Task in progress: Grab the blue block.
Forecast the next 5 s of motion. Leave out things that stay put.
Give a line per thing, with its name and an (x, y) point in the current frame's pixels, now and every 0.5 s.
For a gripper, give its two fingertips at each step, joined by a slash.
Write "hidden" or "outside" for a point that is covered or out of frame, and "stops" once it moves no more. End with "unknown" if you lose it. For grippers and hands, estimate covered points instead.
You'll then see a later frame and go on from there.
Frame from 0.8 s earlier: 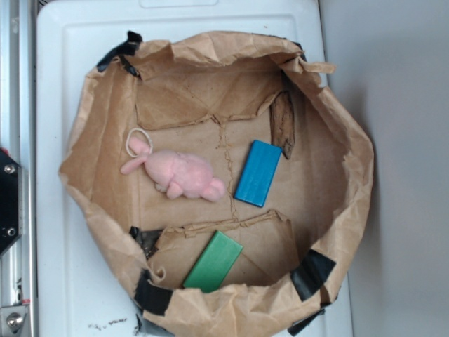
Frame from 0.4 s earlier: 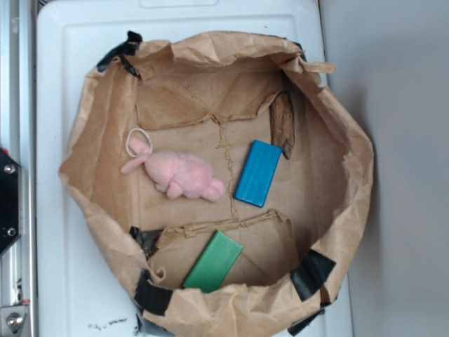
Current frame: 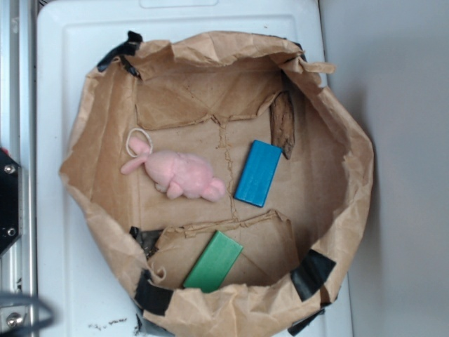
robot's right gripper: outside (104, 192)/(135, 298) (94, 168)/(160, 233) (95, 169)/(161, 232) (163, 172)/(229, 225) (208, 170)/(267, 213) (234, 180)/(293, 222) (238, 180)/(297, 221) (226, 179)/(279, 223) (231, 185)/(283, 223) (258, 195)/(310, 231)

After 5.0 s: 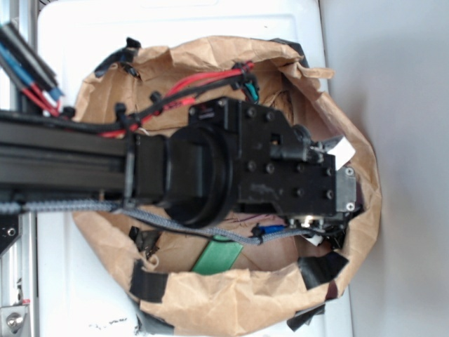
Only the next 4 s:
blue rectangular block: hidden hidden (257, 173) (257, 173) (257, 173) (257, 173) (256, 173) (240, 182) (214, 197)
robot's right gripper: (258, 195)/(310, 231) (258, 194)/(308, 232) (262, 182)/(312, 218) (262, 178)/(312, 216) (244, 175)/(293, 213) (222, 161)/(272, 201) (234, 161)/(283, 196) (241, 170)/(278, 195) (206, 194)/(250, 227)

